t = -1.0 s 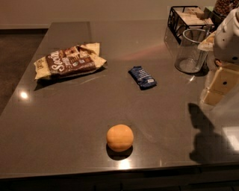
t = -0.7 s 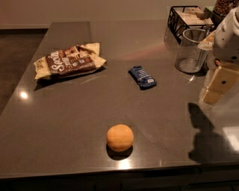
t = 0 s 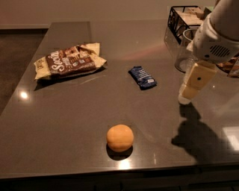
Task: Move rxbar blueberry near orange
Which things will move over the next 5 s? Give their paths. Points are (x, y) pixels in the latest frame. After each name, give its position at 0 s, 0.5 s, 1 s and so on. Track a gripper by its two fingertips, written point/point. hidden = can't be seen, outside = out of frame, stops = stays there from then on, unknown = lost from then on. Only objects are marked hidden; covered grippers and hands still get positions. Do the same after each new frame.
blue rxbar blueberry bar: (143, 78) (143, 78) (143, 78) (143, 78) (143, 78) (142, 78) (142, 79) (141, 79) (143, 86) (147, 100) (149, 112)
robot gripper with tan fingers: (183, 102)/(188, 48) (166, 97)/(176, 52) (150, 93)/(164, 56) (140, 90)/(156, 59) (132, 89)/(149, 63) (133, 86)/(145, 69) (136, 85)/(144, 73) (140, 83)/(144, 75) (146, 90)/(148, 82) (150, 104)/(152, 96) (154, 115)/(156, 107)

